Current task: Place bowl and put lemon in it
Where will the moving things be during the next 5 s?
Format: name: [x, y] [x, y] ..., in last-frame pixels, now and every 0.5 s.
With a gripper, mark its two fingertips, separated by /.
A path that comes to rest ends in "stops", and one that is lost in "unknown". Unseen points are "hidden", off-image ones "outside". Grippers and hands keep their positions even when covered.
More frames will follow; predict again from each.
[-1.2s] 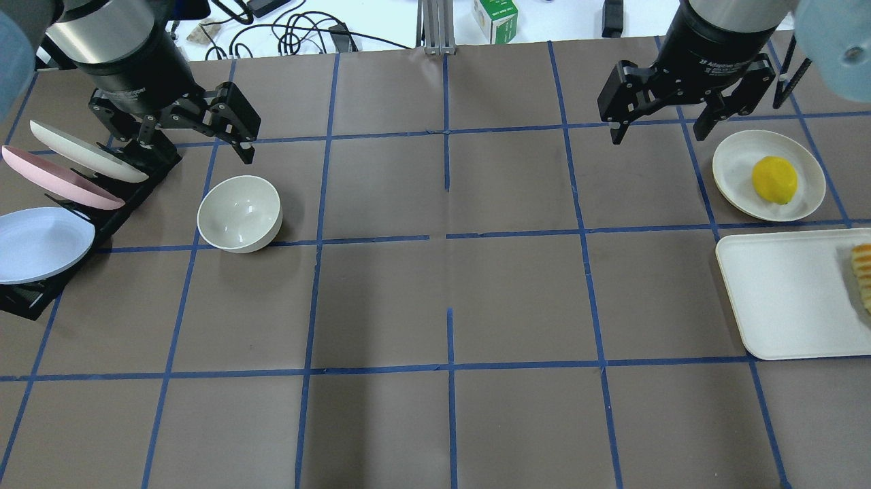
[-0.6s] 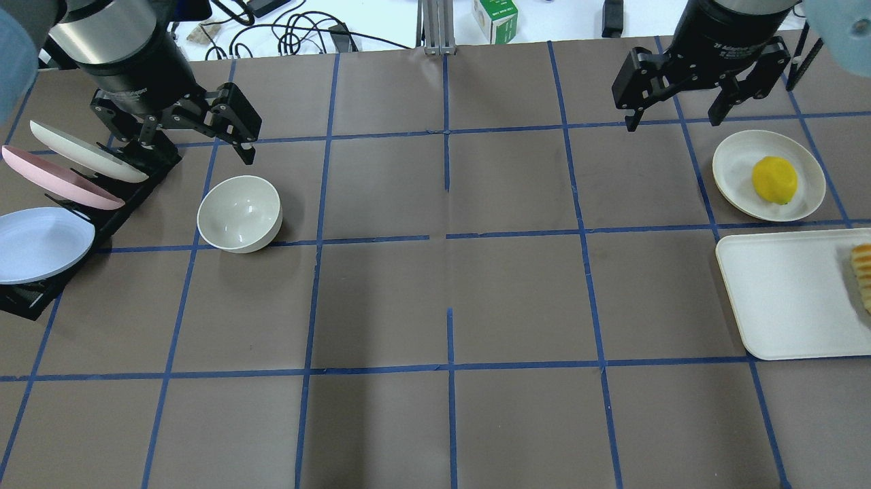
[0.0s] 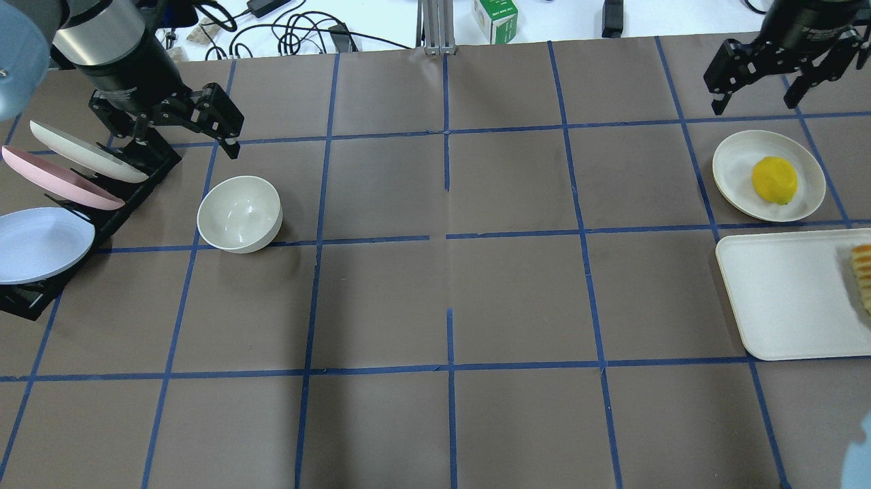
white bowl: [240, 213] [240, 213] [240, 213] [240, 213] [240, 213] [251, 206] [292, 194] [386, 191] [440, 201] [444, 206] [447, 211]
yellow lemon: [774, 179] [774, 179] [774, 179] [781, 174] [792, 165] [808, 140] [796, 126] [738, 122] [654, 130] [575, 150] [496, 170]
robot's left gripper: [170, 154]/[234, 154] [157, 162]/[207, 161] [177, 191]/[220, 187] [185, 213]/[227, 209] [195, 222]/[227, 219] [220, 215]/[220, 215] [255, 204]/[255, 204] [362, 205]/[362, 205] [409, 217]/[409, 217] [388, 208]/[411, 204] [300, 179]/[355, 177]
robot's right gripper: [717, 110]/[785, 104] [758, 138]/[809, 127] [757, 168]/[799, 157] [756, 180]/[785, 171] [771, 162]/[800, 154] [785, 136]/[819, 128] [773, 122]/[812, 116] [713, 115]/[756, 111] [629, 122]/[673, 120] [563, 135]/[605, 138] [481, 160]/[517, 164]

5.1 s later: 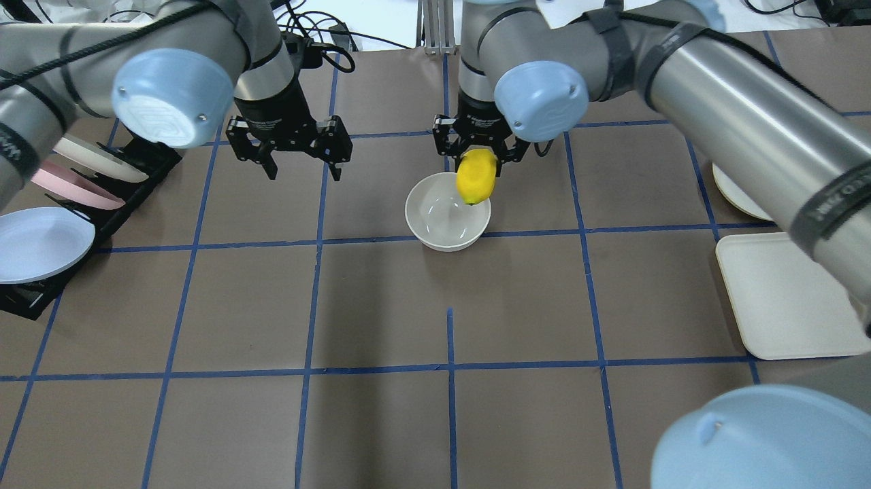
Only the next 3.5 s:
yellow lemon: [476, 175] [459, 199] [444, 221] stops
robot's left gripper: [279, 176]/[337, 176] [218, 162]/[283, 164] [198, 163]/[265, 163] [186, 166]/[255, 164] stops
robot's right gripper: [462, 168]/[498, 172] [429, 200]/[462, 202] [427, 214]/[462, 215] [436, 191]/[490, 191] [537, 148]/[601, 145] [582, 148]/[653, 144] stops

